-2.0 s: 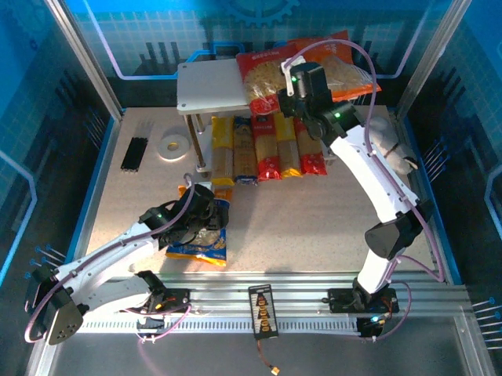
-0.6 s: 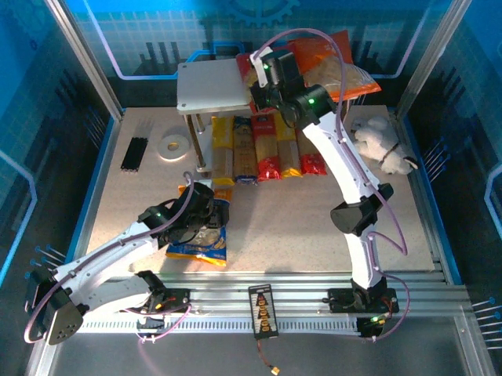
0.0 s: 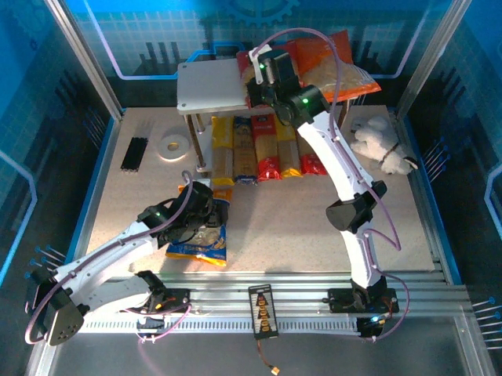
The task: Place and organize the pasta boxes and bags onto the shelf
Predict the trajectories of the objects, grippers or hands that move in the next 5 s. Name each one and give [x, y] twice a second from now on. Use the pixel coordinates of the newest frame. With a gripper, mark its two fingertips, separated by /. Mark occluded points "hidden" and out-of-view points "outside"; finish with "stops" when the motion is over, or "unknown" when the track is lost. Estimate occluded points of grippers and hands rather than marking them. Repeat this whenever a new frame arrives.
blue and orange pasta bag: [200, 225] [200, 225] [200, 225] [200, 225] [200, 225] [201, 222] [203, 218] [204, 215] [202, 222] [195, 220] [186, 204]
robot's left gripper: [206, 211]/[223, 211] [205, 212]/[222, 212] [203, 214]/[219, 214] [196, 222]/[214, 221] [188, 229]/[208, 226] [191, 224]/[216, 222] [197, 221]/[215, 219] [207, 215]/[210, 215] [203, 223]/[203, 223] [194, 222]/[195, 222] [183, 200]/[183, 200]
robot's right gripper: [256, 83]/[257, 83] [255, 79]/[255, 79] [248, 76]/[257, 75] [267, 87]/[293, 78] [298, 190]/[319, 182] [301, 206]/[322, 200] stops

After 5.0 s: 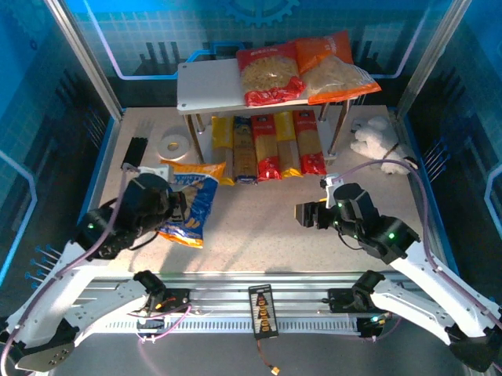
blue and orange pasta bag: [186, 203] [188, 147] [191, 86] [200, 72] [203, 66] [205, 68] [206, 70] [206, 72] [206, 73] stops
robot's left gripper: [182, 198]/[183, 198] [184, 143]/[185, 143] [188, 82]/[189, 82] [196, 65]/[196, 65] [197, 60]/[198, 60] [204, 60]/[204, 60] [202, 61]/[212, 57] [201, 62]/[216, 56] [195, 72]/[202, 70] [197, 84]/[205, 83] [190, 87]/[209, 84]

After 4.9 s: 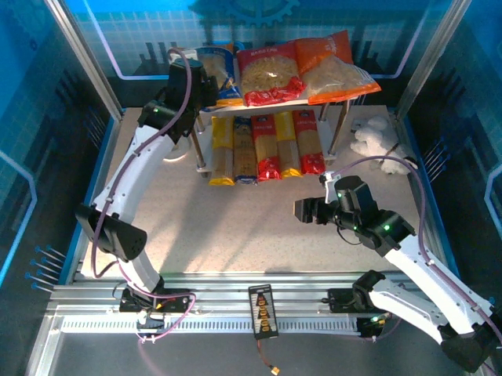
robot's left gripper: [191, 87]/[209, 84] [185, 89]/[206, 86] [152, 123]/[176, 119] [161, 189]/[185, 186] [156, 192]/[185, 190] [160, 178]/[187, 177] stops
robot's right gripper: [297, 204]/[317, 201] [297, 204]/[317, 201] [303, 200]/[327, 197] [319, 197]/[346, 195] [323, 203]/[351, 202] [328, 205]/[357, 204] [329, 204]/[360, 205] [344, 193]/[375, 197] [345, 188]/[373, 193] [334, 169]/[361, 170] [328, 178]/[355, 176]

